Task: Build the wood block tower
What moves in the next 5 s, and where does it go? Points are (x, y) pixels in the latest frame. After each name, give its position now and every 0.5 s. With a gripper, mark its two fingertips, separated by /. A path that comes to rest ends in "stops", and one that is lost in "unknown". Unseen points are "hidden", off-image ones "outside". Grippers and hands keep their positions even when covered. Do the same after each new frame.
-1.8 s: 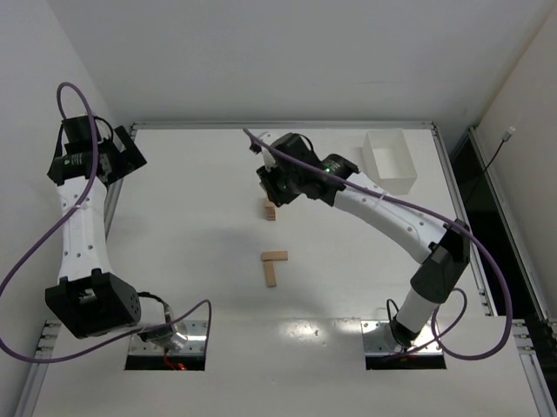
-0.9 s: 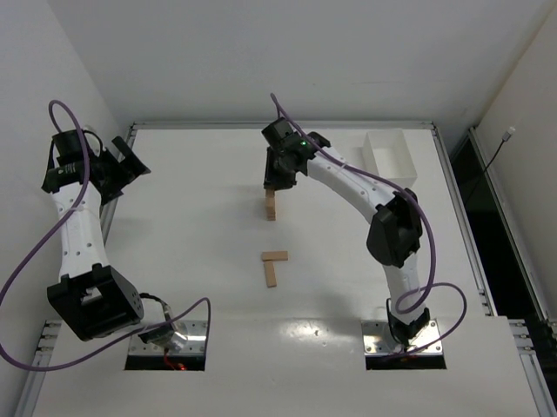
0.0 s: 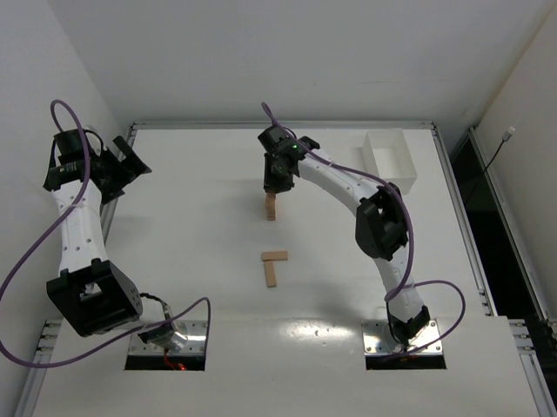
robot's left gripper: (127, 190)/(151, 169) (128, 190)/(151, 170) (130, 191)/(153, 171) (131, 191)/(153, 171) (132, 191)/(154, 171) (132, 192)/(155, 171) (132, 192)/(155, 171) (133, 192)/(156, 172) (134, 189)/(157, 172) (138, 191)/(163, 177) (136, 194)/(162, 181)
robot's right gripper: (268, 191)/(273, 191) (268, 190)/(272, 190) (268, 191)/(272, 191) (267, 192)/(271, 192) (264, 195)/(269, 195) (266, 196)/(270, 196) (265, 198)/(273, 198) (258, 199)/(277, 197) (272, 236)/(287, 220) (297, 262)/(292, 247) (283, 258)/(279, 249)

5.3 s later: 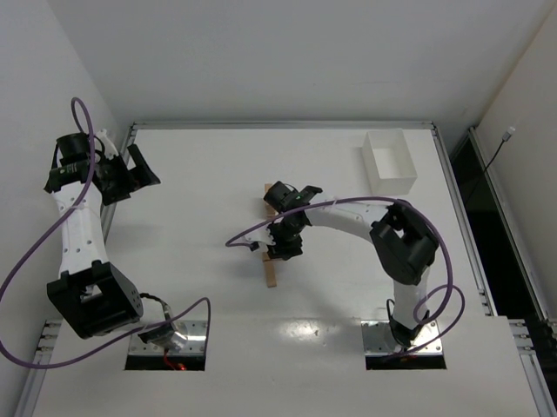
wooden block: (275, 255) hidden (275, 255) (275, 256) (275, 257) (274, 257) (273, 254) (268, 234) (263, 206) (266, 186) (270, 186)
robot's left gripper: (134, 194)/(160, 180) (131, 194)/(157, 180) (131, 194)/(157, 180) (132, 194)/(158, 180) (133, 194)/(158, 180) (133, 195)/(159, 180) (134, 195)/(159, 180) (134, 195)/(159, 181) (122, 208)/(150, 191) (116, 190)/(146, 175) (117, 190)/(147, 175)
robot's right gripper: (283, 259)/(279, 249) (278, 262)/(275, 251) (272, 257)/(270, 247) (271, 260)/(269, 249) (273, 261)/(270, 251) (272, 261)/(270, 252) (273, 258)/(271, 249) (274, 257)/(274, 253) (255, 207)/(259, 204) (273, 173)/(278, 173) (267, 187)/(272, 187)

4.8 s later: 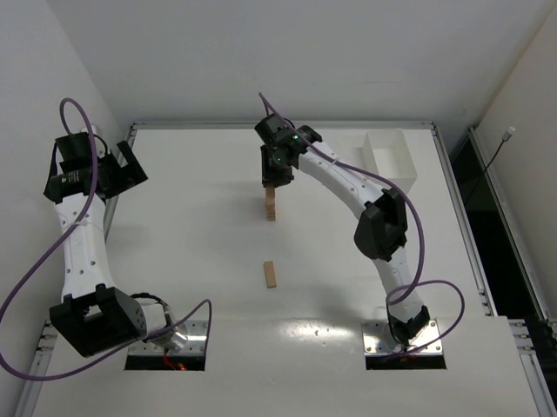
robot's left gripper: (117, 191)/(147, 176) (117, 190)/(146, 175) (117, 190)/(147, 175) (118, 191)/(147, 176) (118, 191)/(147, 176) (118, 191)/(148, 176) (120, 191)/(150, 176) (128, 194)/(158, 181) (135, 192)/(164, 180) (134, 192)/(164, 181) (129, 198)/(160, 187)
robot's right gripper: (267, 185)/(272, 185) (268, 192)/(273, 192) (267, 188)/(272, 188) (267, 188)/(272, 188) (266, 188)/(271, 188) (257, 191)/(278, 189) (260, 195)/(283, 188) (360, 216)/(385, 207) (384, 221)/(410, 216) (303, 274)/(307, 255) (274, 254)/(283, 249)

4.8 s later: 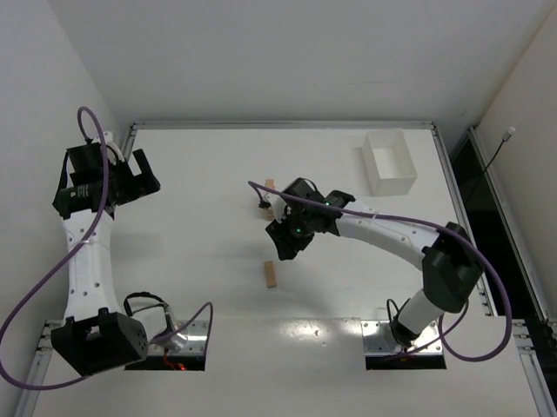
wooden block: (270, 274) (270, 274) (270, 274) (270, 274) (265, 264) (257, 241) (267, 189) (271, 183) (274, 186) stops
robot's left gripper: (130, 194)/(160, 183) (130, 202)/(161, 191) (132, 209)/(163, 197) (132, 209)/(163, 197) (133, 209)/(163, 198) (135, 213)/(165, 201) (132, 203)/(162, 191) stops
robot's right gripper: (280, 258)/(287, 250) (272, 273)/(283, 267) (268, 283)/(286, 277) (263, 280)/(276, 276) (267, 277)/(271, 276) (255, 245)/(259, 243) (266, 187)/(271, 186) (267, 184)/(272, 184) (272, 187)/(276, 187) stops

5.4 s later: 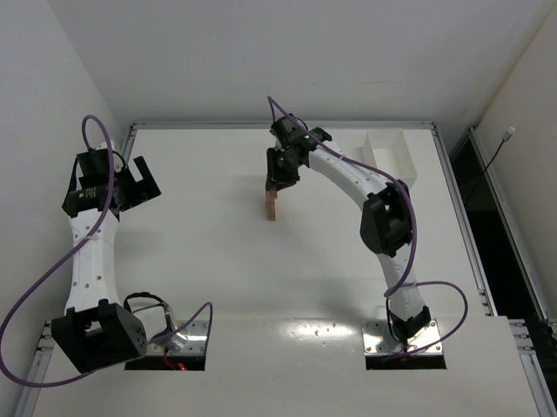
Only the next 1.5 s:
robot's right gripper: (268, 189)/(273, 189) (267, 192)/(271, 192) (259, 192)/(279, 192) (262, 186)/(287, 178)

